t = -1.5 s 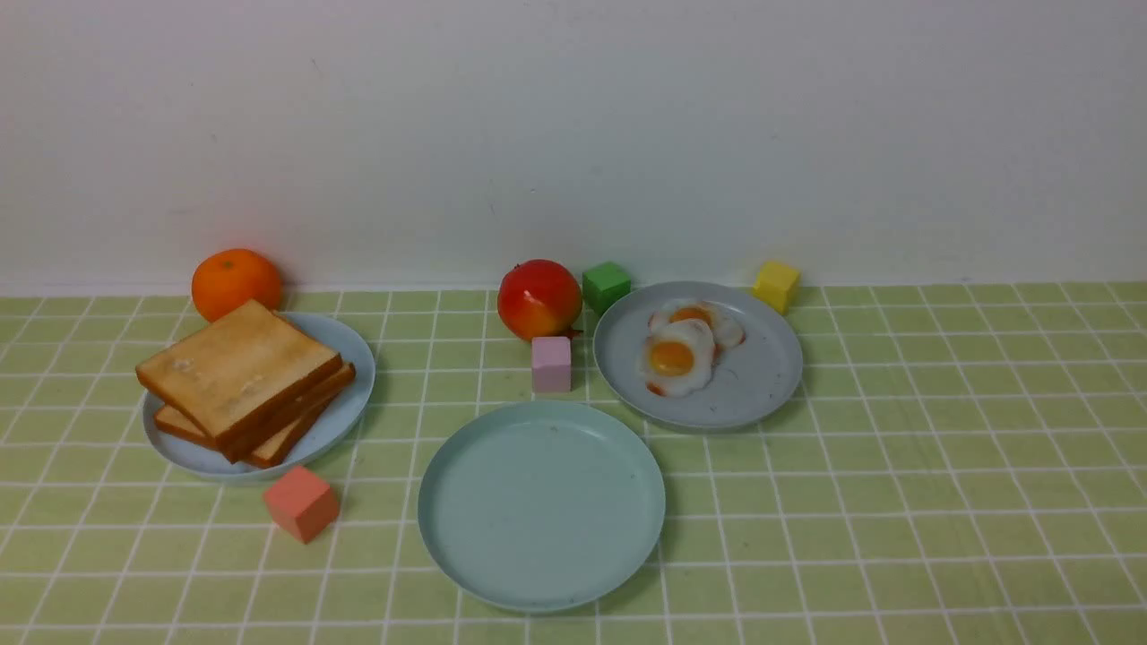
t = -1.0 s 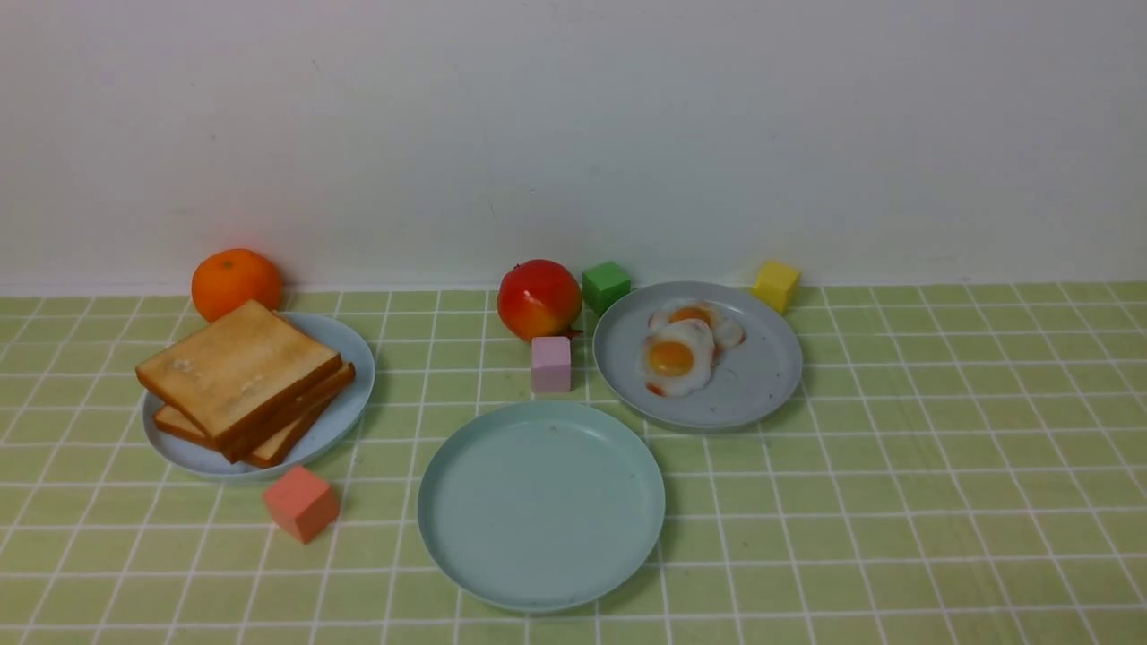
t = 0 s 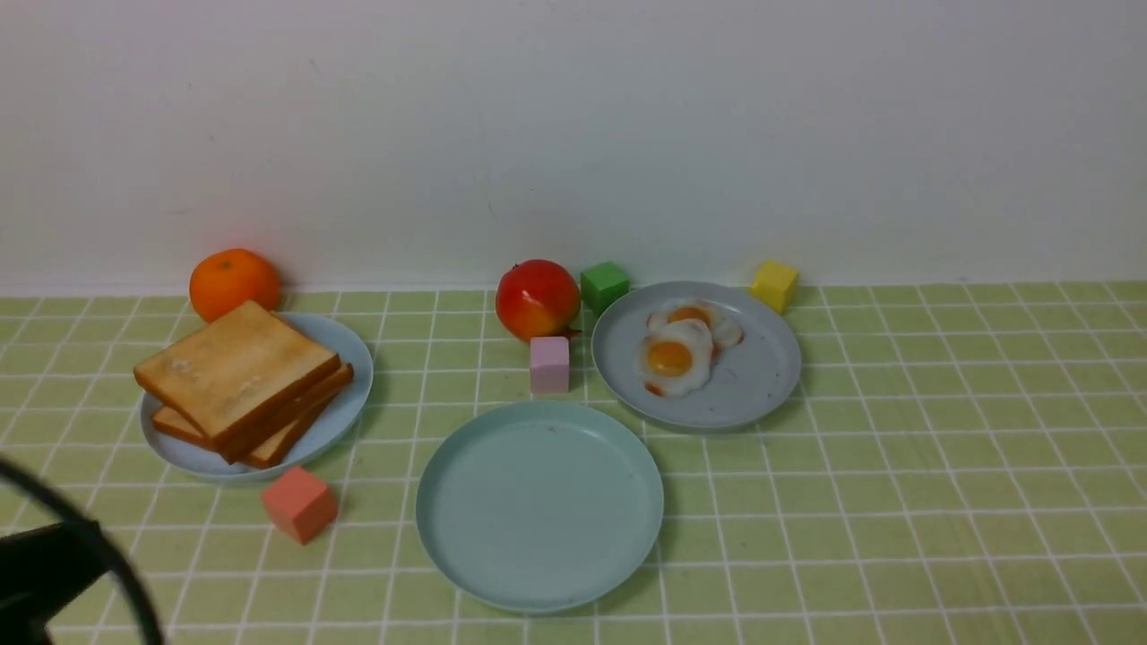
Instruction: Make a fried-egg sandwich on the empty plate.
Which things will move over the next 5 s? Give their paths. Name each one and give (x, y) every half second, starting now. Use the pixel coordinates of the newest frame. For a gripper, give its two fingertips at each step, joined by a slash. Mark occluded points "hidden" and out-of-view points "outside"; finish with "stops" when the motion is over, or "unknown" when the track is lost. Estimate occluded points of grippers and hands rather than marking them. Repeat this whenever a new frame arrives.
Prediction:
toast slice: (238, 371) (238, 371) (238, 371) (238, 371) (231, 363) (224, 355) (453, 419) (537, 482) (544, 503) stops
robot's left gripper: (86, 545)/(87, 544) (289, 506)/(290, 506) (290, 391)/(290, 391) (269, 361)/(306, 377) (274, 376)/(304, 397) (271, 362)/(287, 374) (481, 378)/(493, 391) (581, 497)/(589, 513) (563, 489)/(592, 537) (548, 291)/(552, 293) (202, 580)/(202, 580)
robot's right gripper: outside outside outside outside outside outside outside outside outside (1025, 556)/(1056, 548) (794, 397)/(825, 408)

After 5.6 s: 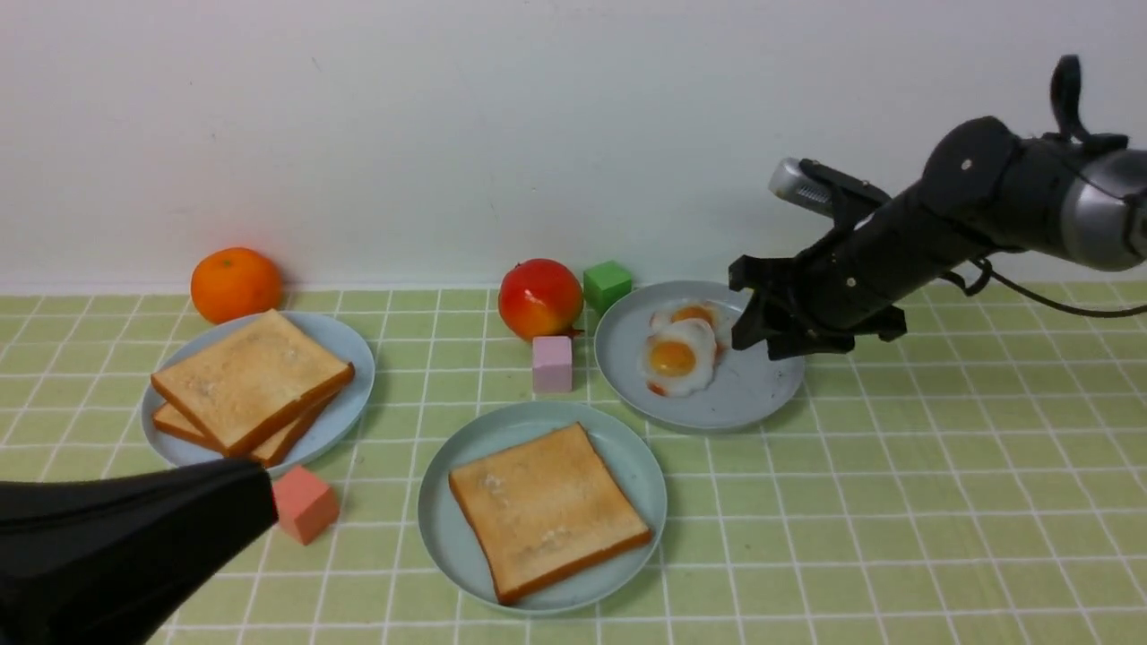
fried egg: (677, 358) (676, 358) (672, 357) (672, 357) (671, 357) (669, 357) (662, 360) (651, 367) (654, 366) (660, 363) (554, 456)
robot's left gripper: (266, 488)/(266, 488) (333, 482)/(333, 482) (331, 458)/(331, 458) (330, 457)/(331, 458) (330, 457)/(332, 459) (330, 457)/(332, 459) (329, 456)/(333, 460) (328, 456)/(334, 461) (328, 462)/(336, 469) (325, 490)/(335, 500) (314, 511)/(324, 522)
robot's right gripper: (734, 340)/(767, 349) (696, 333)/(730, 346) (695, 324)/(728, 336) (673, 307)/(707, 313) (672, 316)/(706, 322) (671, 319)/(704, 325) (665, 322)/(693, 328) (668, 336)/(679, 338) (689, 331)/(693, 333) (709, 293)/(714, 294) (560, 418)/(567, 418)

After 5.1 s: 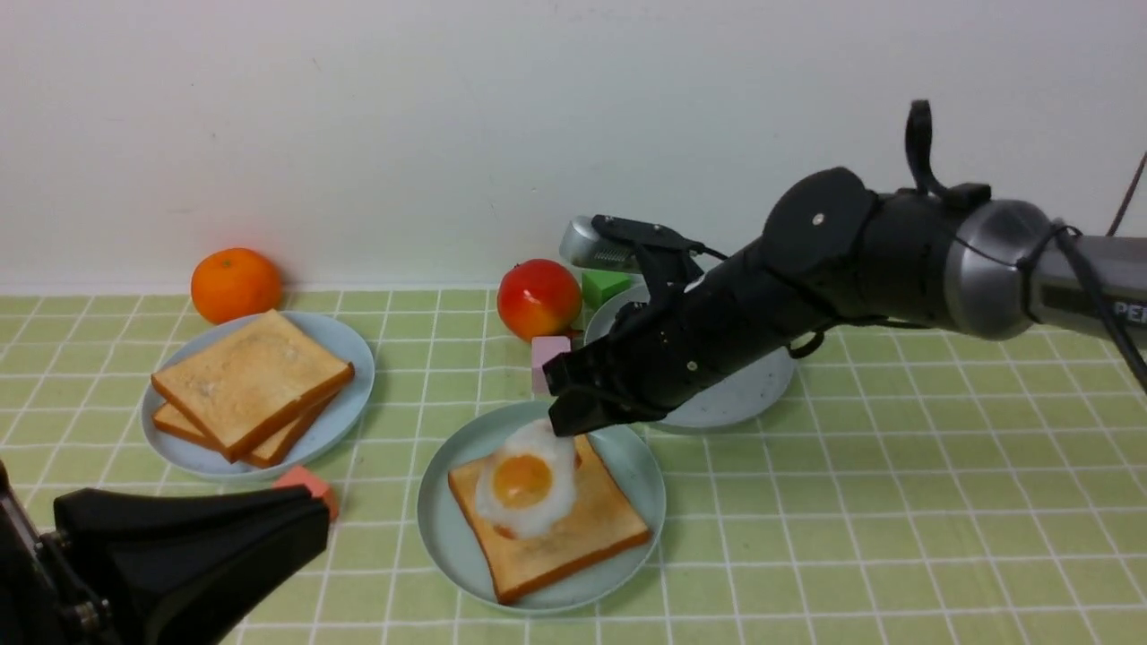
toast slice: (251, 383) (251, 383) (251, 383) (251, 383) (251, 383) (251, 383) (251, 383) (307, 368) (415, 375) (546, 487) (545, 493)
fried egg: (527, 480) (530, 489) (532, 498) (534, 503) (534, 503) (534, 503) (534, 503) (534, 503) (534, 503) hidden hidden
robot's left gripper: (314, 513)/(324, 524) (311, 524)/(322, 536) (334, 626)/(347, 636) (402, 486)/(402, 486) (251, 394)/(253, 395) (233, 386)/(271, 416) (241, 411)/(270, 437) (234, 390)/(241, 395) (444, 413)/(449, 417) (552, 526)/(555, 532) (539, 521)/(544, 532)
robot's right gripper: (556, 421)/(563, 420) (557, 439)/(586, 436) (725, 400)/(743, 394) (948, 499)/(951, 497) (1100, 459)/(1103, 455) (1081, 490)/(1085, 484) (1060, 509)/(1065, 503) (1056, 513)/(1062, 505) outside outside outside

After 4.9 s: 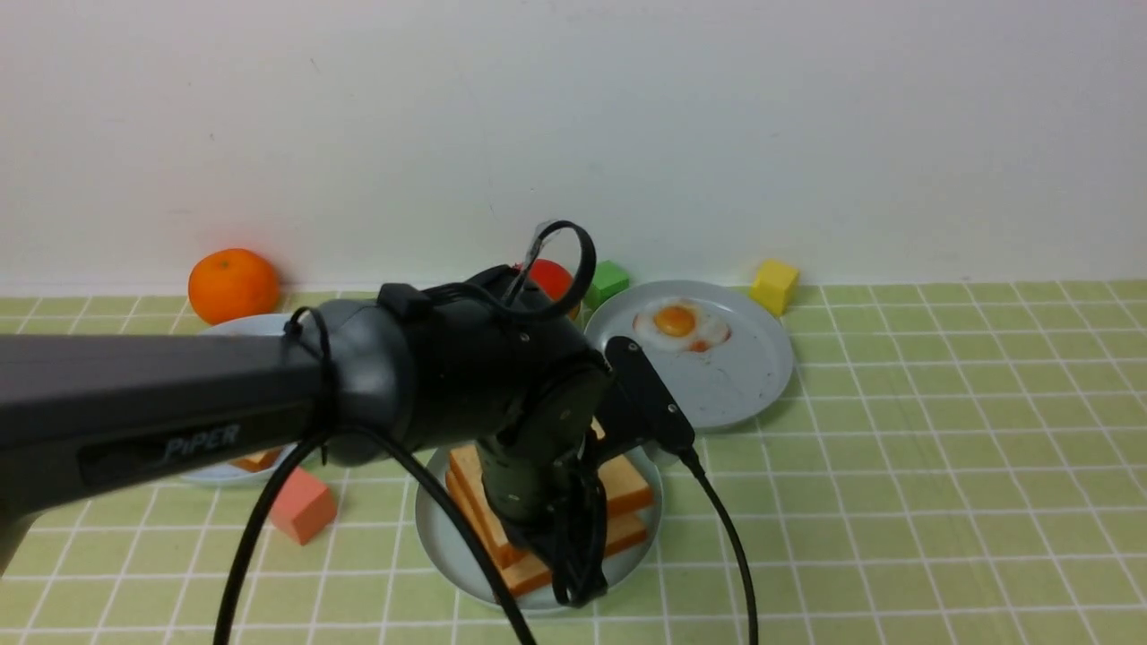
robot's left gripper: (542, 522)/(545, 529) (523, 503)/(551, 548) (522, 310)/(524, 311) (242, 573)/(242, 573) (241, 631)/(241, 631) (244, 639)/(244, 639) stops

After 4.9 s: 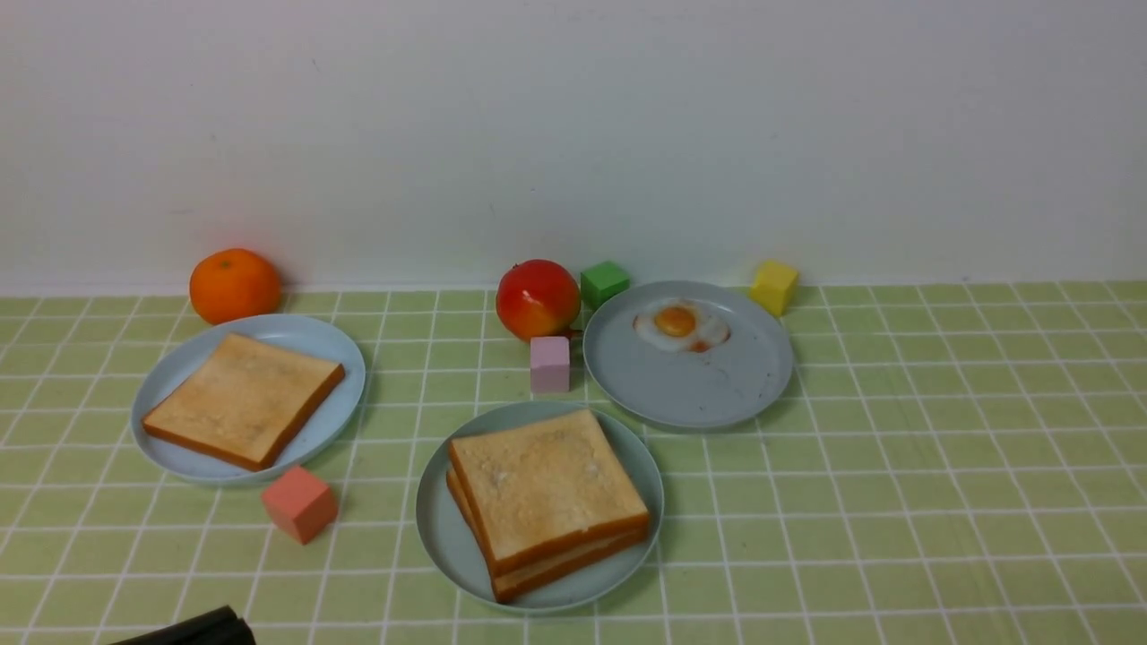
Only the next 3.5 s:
robot's left gripper: (241, 635)/outside (240, 634)/outside (218, 617)/(227, 626) outside stops

